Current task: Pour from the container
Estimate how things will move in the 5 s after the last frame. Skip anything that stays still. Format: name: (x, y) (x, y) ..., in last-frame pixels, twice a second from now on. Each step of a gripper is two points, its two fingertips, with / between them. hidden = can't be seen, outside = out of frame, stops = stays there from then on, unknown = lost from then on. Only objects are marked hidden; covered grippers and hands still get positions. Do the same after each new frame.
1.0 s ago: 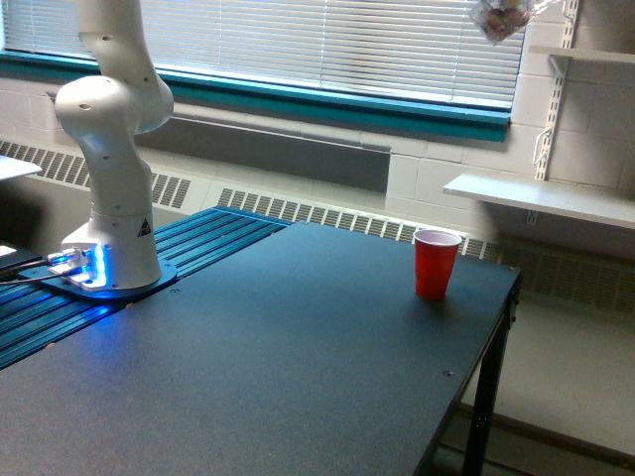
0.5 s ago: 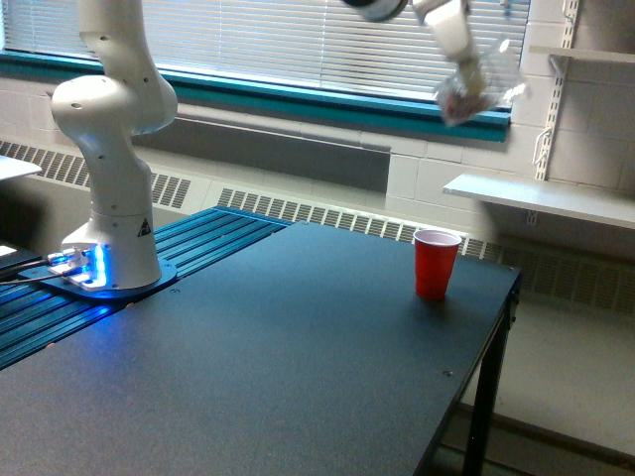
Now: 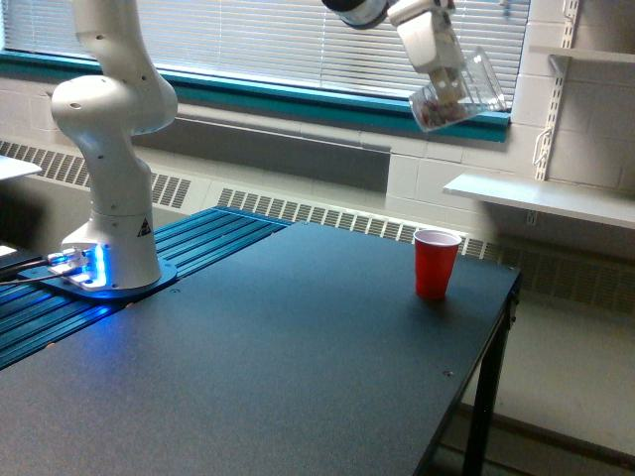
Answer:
clear plastic cup: (459, 92) (438, 102) (418, 130) (408, 159) (404, 174) (396, 187) (401, 189) stops
gripper: (454, 101)/(455, 101) (434, 112)/(436, 111) (414, 141)/(416, 139) (403, 167)/(405, 166) (399, 181)/(401, 179) (392, 193)/(394, 192) (397, 195)/(399, 193) (400, 190)/(402, 188) (398, 192)/(401, 190) stops

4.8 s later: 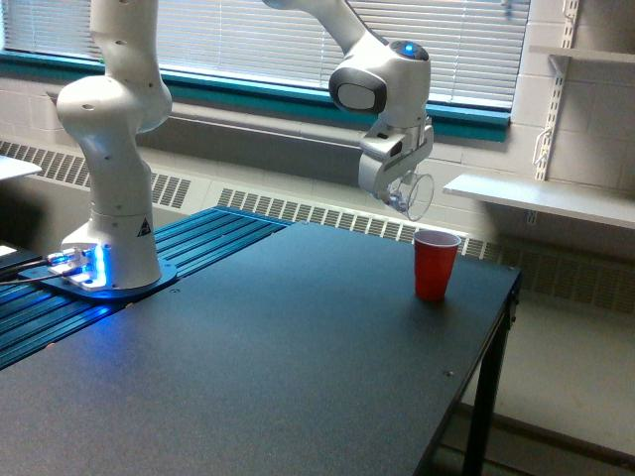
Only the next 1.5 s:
clear plastic cup: (403, 189) (405, 189) (412, 187) (417, 187)
gripper: (396, 194)/(398, 192) (397, 193)/(399, 191) (404, 191)/(407, 189) (408, 192)/(411, 190)

